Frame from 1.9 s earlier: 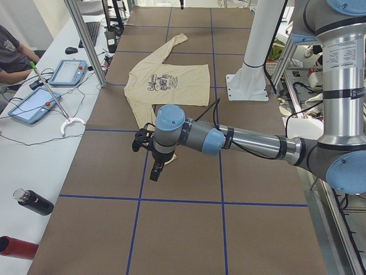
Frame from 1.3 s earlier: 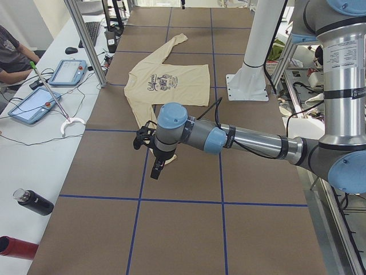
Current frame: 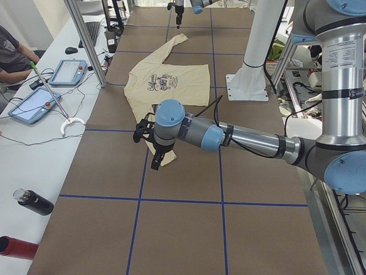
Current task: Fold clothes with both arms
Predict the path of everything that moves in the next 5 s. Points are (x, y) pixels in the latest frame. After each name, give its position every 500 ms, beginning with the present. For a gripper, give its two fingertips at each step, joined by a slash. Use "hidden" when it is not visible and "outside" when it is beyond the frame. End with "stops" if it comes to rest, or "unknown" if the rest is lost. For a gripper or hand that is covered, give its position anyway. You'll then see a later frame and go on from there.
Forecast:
robot's right gripper: (178, 29)/(180, 25) (179, 31)/(181, 27) (180, 34)/(183, 30) (181, 35)/(183, 31) (181, 35)/(183, 33) (182, 34)/(182, 34) (172, 35)/(172, 35) (161, 54)/(161, 54) (153, 78)/(153, 78) (154, 86)/(154, 86) (150, 91)/(153, 88)

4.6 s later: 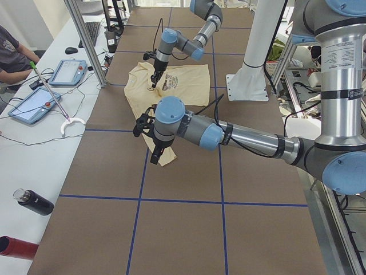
robot's left gripper: (156, 160)/(164, 142) (151, 162)/(158, 145) (150, 168)/(155, 152) (159, 167)/(162, 156) (158, 166)/(160, 157) (158, 167)/(160, 158) (161, 167)/(163, 158) (162, 167)/(164, 158) (163, 167)/(164, 159) (163, 167)/(164, 160) (163, 164)/(164, 163)
robot's right gripper: (154, 87)/(154, 87) (150, 90)/(153, 88) (149, 80)/(156, 77) (156, 64)/(162, 61) (158, 58)/(164, 55) stops

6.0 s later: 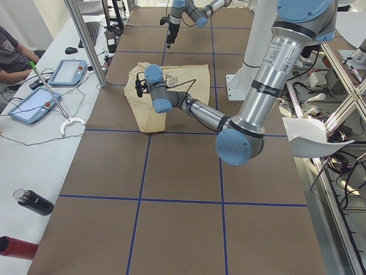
robot's left gripper: (158, 97)/(158, 97) (153, 59)/(153, 59) (162, 53)/(162, 53) (168, 55)/(168, 55) (166, 58)/(164, 53) (168, 62)/(165, 51) (174, 71)/(172, 59) stops
robot's right gripper: (169, 48)/(173, 44) (170, 40)/(173, 35) (171, 38)/(174, 33) (171, 37)/(174, 32) (171, 37)/(174, 32) (176, 43)/(180, 39) (190, 57)/(196, 53) (198, 63)/(205, 61) (201, 65)/(207, 62) (204, 67)/(209, 63) (207, 66)/(208, 65)

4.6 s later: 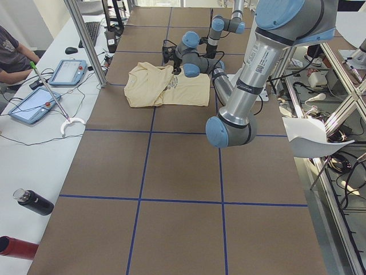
cream long-sleeved shirt: (166, 85) (166, 85) (167, 85) (168, 85) (169, 84) (170, 84) (170, 84) (170, 83) (170, 83) (171, 82) (174, 81)
robot's left gripper: (173, 73)/(171, 61) (173, 73)/(171, 61) (181, 76)/(178, 64) (202, 96)/(198, 87) (212, 104)/(209, 97) (214, 105)/(211, 98) (213, 104)/(210, 98) (212, 105)/(210, 100) (210, 101)/(210, 101) (211, 94)/(211, 94) (219, 90)/(219, 90)
robot's right gripper: (204, 67)/(209, 63) (208, 65)/(208, 65) (210, 62)/(210, 62) (212, 60)/(212, 60) (212, 60)/(212, 60) (212, 60)/(212, 59) (212, 59)/(212, 59) (212, 59)/(212, 59) (212, 60)/(212, 59) (213, 59)/(213, 59) (219, 57)/(219, 57)

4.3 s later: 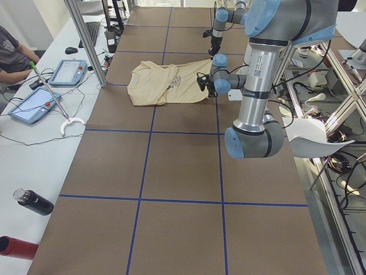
robot's left gripper: (209, 96)/(209, 96) (216, 91)/(216, 91) (222, 86)/(222, 86) (218, 78)/(218, 78) (184, 81)/(184, 81) (161, 85)/(161, 85) (151, 92)/(151, 92) (146, 100)/(146, 99) (145, 100)/(145, 100) (143, 100)/(140, 94) (144, 95)/(142, 88)
robot's right gripper: (212, 60)/(212, 59) (216, 58)/(216, 58) (222, 56)/(222, 56) (217, 51)/(217, 51) (186, 51)/(186, 51) (165, 49)/(165, 49) (155, 57)/(155, 57) (153, 62)/(153, 62) (151, 62)/(151, 62) (145, 61)/(151, 57) (154, 56)/(161, 54)

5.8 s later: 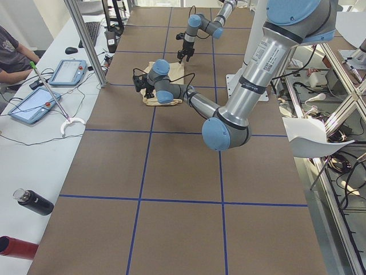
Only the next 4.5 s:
cream long-sleeved shirt: (164, 84) (164, 84) (164, 84) (164, 84) (173, 81) (188, 76) (195, 74) stops
robot's left gripper: (145, 97)/(143, 89) (145, 100)/(143, 92) (145, 102)/(143, 95) (145, 102)/(142, 95) (148, 93)/(146, 86) (163, 89)/(161, 80) (184, 92)/(180, 84) (192, 98)/(189, 90) (193, 97)/(190, 91) (191, 94)/(191, 93)
robot's right gripper: (180, 63)/(187, 61) (181, 65)/(187, 63) (181, 65)/(184, 64) (183, 63)/(184, 63) (206, 61)/(206, 60) (224, 60)/(225, 60) (204, 53)/(211, 50) (186, 47)/(195, 45) (184, 47)/(193, 45) (184, 47)/(192, 45)

